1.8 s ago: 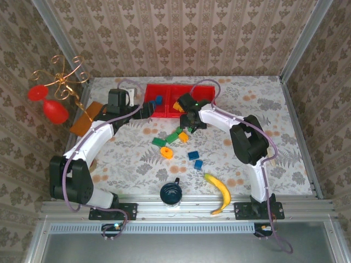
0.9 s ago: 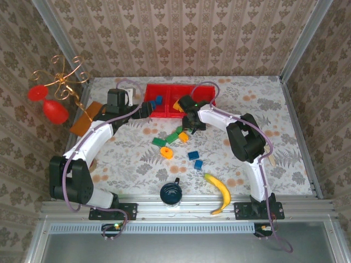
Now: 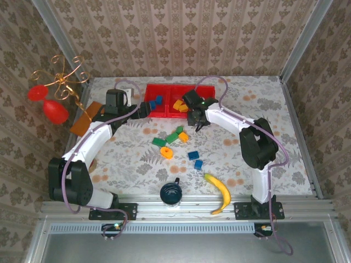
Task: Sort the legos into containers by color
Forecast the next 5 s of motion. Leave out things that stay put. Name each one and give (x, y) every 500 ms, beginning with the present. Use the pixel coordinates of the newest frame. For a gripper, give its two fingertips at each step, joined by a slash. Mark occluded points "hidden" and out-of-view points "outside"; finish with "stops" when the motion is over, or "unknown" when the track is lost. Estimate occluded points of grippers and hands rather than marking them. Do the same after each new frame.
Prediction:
robot's right gripper: (194, 121)/(201, 121) (198, 98)/(205, 98) (199, 96)/(209, 96) (197, 100)/(212, 100) (181, 121)/(196, 120) (179, 132)/(193, 131) (180, 136)/(193, 134) (181, 140)/(191, 138) (183, 137)/(189, 136) (186, 133)/(191, 132) (177, 105)/(182, 104)

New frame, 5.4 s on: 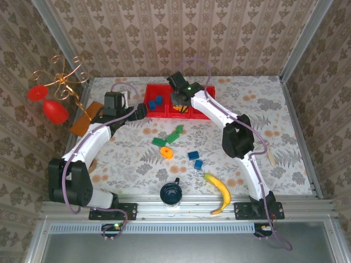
robot's left gripper: (125, 112)/(143, 109) (125, 112)/(143, 109) (127, 118)/(145, 116) (144, 133)/(162, 134) (152, 141)/(169, 145) (153, 147)/(171, 151) (153, 148)/(171, 152) (155, 147)/(173, 150) (152, 153)/(165, 155) stops
robot's right gripper: (178, 100)/(183, 99) (173, 94)/(185, 92) (178, 96)/(194, 95) (188, 108)/(208, 109) (194, 112)/(214, 113) (199, 115)/(220, 117) stops

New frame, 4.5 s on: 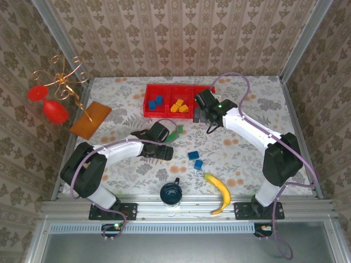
robot's left gripper: (153, 152)/(168, 155) (154, 152)/(166, 155) (156, 152)/(163, 154) (157, 146)/(164, 148) (166, 116)/(174, 117) (171, 97)/(178, 98) (171, 93)/(181, 95) (167, 91)/(181, 93) (145, 98)/(165, 97) (131, 108)/(151, 105) (129, 111)/(148, 107)
robot's right gripper: (200, 117)/(221, 119) (200, 116)/(220, 118) (201, 117)/(221, 119) (206, 123)/(226, 126) (215, 135)/(236, 139) (211, 141)/(231, 142) (200, 150)/(215, 149) (197, 156)/(209, 154) (195, 161)/(208, 159) (192, 164)/(209, 162) (193, 165)/(209, 163)

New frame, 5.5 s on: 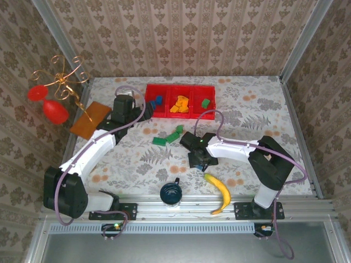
small blue lego brick: (198, 164) (202, 164) (203, 163) hidden hidden hidden hidden (159, 105) (159, 106) (160, 106) hidden
robot's left gripper: (129, 111)/(148, 107) (129, 111)/(148, 107) (129, 111)/(147, 106) (126, 113)/(145, 108) (120, 114)/(139, 108) (116, 117)/(135, 110) (116, 121)/(134, 114) (117, 124)/(135, 117) (117, 125)/(135, 118) (114, 126)/(132, 119) (109, 130)/(127, 122)
robot's right gripper: (196, 163)/(211, 161) (201, 163)/(216, 162) (202, 163)/(211, 162) (204, 161)/(210, 161) (195, 136)/(201, 136) (175, 112)/(181, 111) (160, 100)/(165, 98) (155, 98)/(160, 96) (152, 95)/(162, 91) (149, 100)/(160, 96) (154, 121)/(166, 114)

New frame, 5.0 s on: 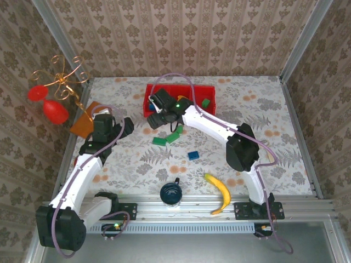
robot's left gripper: (109, 130)/(127, 122) (108, 135)/(126, 126) (109, 136)/(127, 127) (109, 136)/(127, 127) (109, 136)/(127, 127) (109, 136)/(127, 127) (109, 136)/(126, 127) (109, 136)/(126, 127) (108, 136)/(125, 127) (106, 138)/(122, 128) (105, 138)/(121, 128)
robot's right gripper: (154, 121)/(167, 114) (157, 136)/(171, 125) (156, 140)/(170, 127) (156, 143)/(169, 129) (156, 146)/(167, 132) (156, 148)/(165, 136) (159, 149)/(164, 142) (159, 149)/(162, 145) (157, 145)/(161, 141) (160, 126)/(164, 123) (183, 106)/(188, 105)

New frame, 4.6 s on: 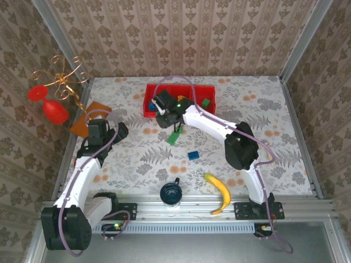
robot's right gripper: (163, 122)/(167, 119) (187, 104)/(192, 103) (203, 97)/(208, 97) (199, 94)/(204, 93) (199, 95)/(205, 95) (198, 97)/(207, 96) (199, 99)/(210, 99) (192, 108)/(210, 108) (180, 130)/(199, 128) (178, 133)/(197, 132) (177, 124)/(189, 124)

